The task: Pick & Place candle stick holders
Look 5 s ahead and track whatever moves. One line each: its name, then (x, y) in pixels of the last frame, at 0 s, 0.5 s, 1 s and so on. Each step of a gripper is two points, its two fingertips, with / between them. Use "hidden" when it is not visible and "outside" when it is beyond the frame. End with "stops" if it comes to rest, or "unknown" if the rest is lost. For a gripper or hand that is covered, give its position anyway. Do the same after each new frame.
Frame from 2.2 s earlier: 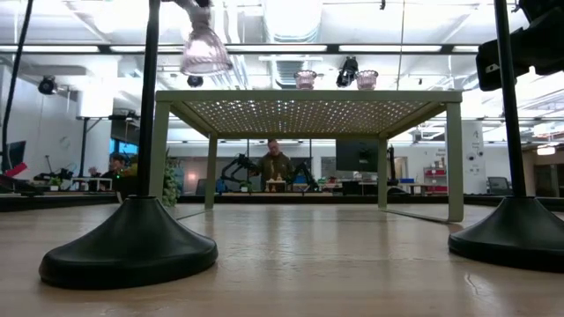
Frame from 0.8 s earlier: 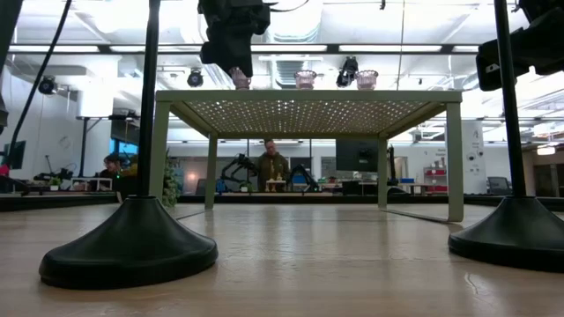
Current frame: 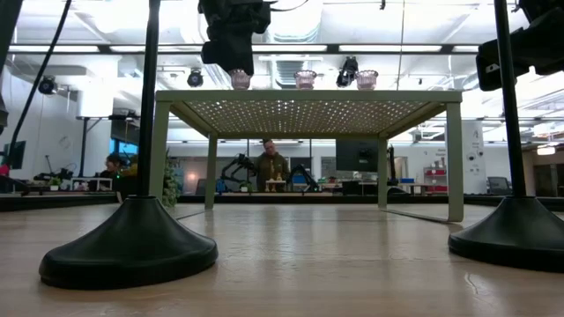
robot's left gripper: (238, 79)/(244, 70) (203, 63)/(209, 52) (121, 43)/(120, 17) outside outside outside outside outside outside outside outside

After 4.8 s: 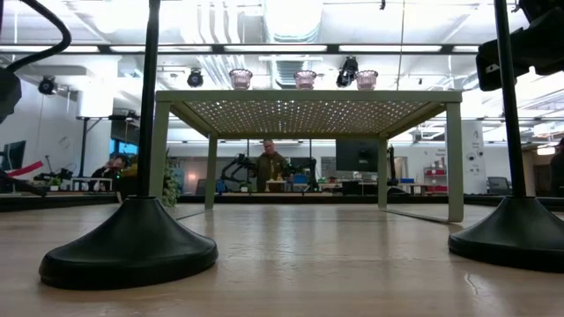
round pink candle holder: hidden hidden (61, 73) (163, 35) (222, 45) (234, 75) (230, 86) (230, 89) stops
robot's left gripper: outside outside (80, 94)/(72, 42) (183, 43)/(183, 2) (232, 58)/(237, 29) (232, 92)/(238, 77) (228, 100)/(236, 87) (228, 101)/(237, 87) (229, 101)/(240, 87) (228, 96)/(237, 81) (222, 77)/(231, 52)

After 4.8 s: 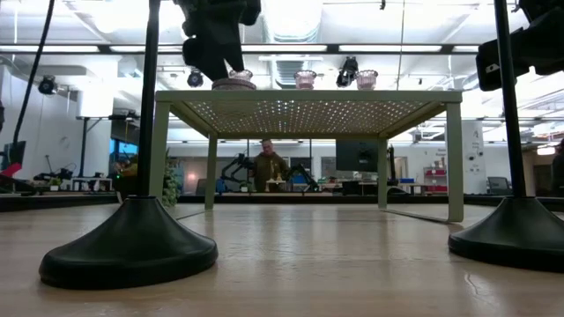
robot's left gripper: (225, 85)/(234, 66) (216, 68)/(219, 40) (202, 39)/(201, 34) (169, 31)/(168, 30) (131, 45)/(128, 42) (122, 72)/(119, 70) (112, 62)/(109, 60) (104, 42)/(100, 40) (104, 55)/(100, 54) stops
robot's right gripper: (481, 50)/(480, 51) (481, 50)/(480, 51) (481, 50)/(480, 51) (481, 50)/(480, 51) (481, 50)/(480, 51) (478, 1)/(478, 2) outside (472, 22)/(471, 23) (556, 55)/(542, 77) outside outside

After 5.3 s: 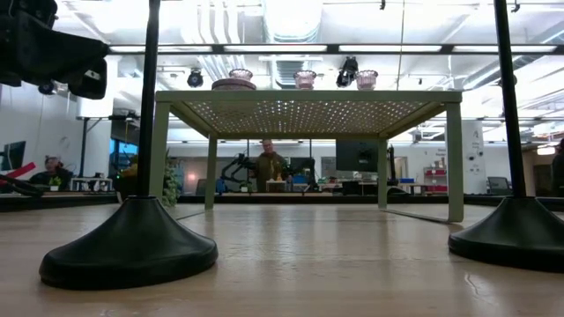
round gray-green candle holder: hidden hidden hidden hidden hidden hidden hidden (523, 44) (434, 53) (399, 82) (387, 88)
robot's right gripper: outside outside outside outside outside outside outside (544, 29)/(494, 57) (440, 43)/(415, 62) (402, 80)/(384, 89) (390, 88)/(374, 95)

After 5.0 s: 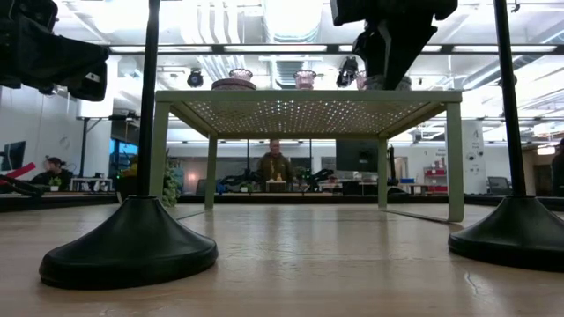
round gray-green candle holder: (387, 88) (385, 88) (385, 88) (385, 88) (383, 88) (376, 89) (371, 90) (367, 90) (353, 92) (337, 92) (321, 92)
robot's right gripper: (390, 88)/(374, 95) (382, 66)/(365, 77) (414, 59)/(401, 69) (428, 79)/(427, 79) (425, 88)/(425, 88) (407, 88)/(407, 88) (409, 100)/(409, 100) (399, 106)/(399, 106) (382, 101)/(382, 101) (366, 97)/(366, 97) (350, 91)/(350, 91)

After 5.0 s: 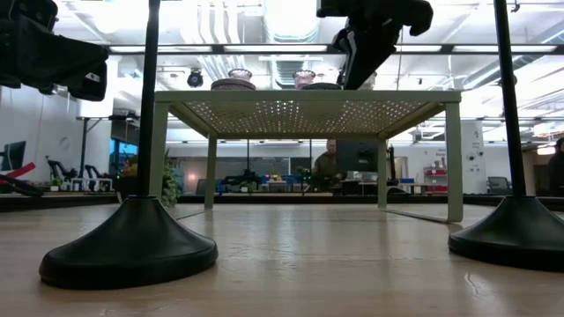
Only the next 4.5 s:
round gray-green candle holder: (321, 92) (316, 92) (312, 92) (308, 92) (304, 92) stops
robot's right gripper: (350, 91)/(350, 91) (340, 86)/(340, 86) (346, 99)/(346, 99) (333, 105)/(332, 105) (346, 102)/(346, 102) (419, 41)/(419, 41) outside outside outside outside

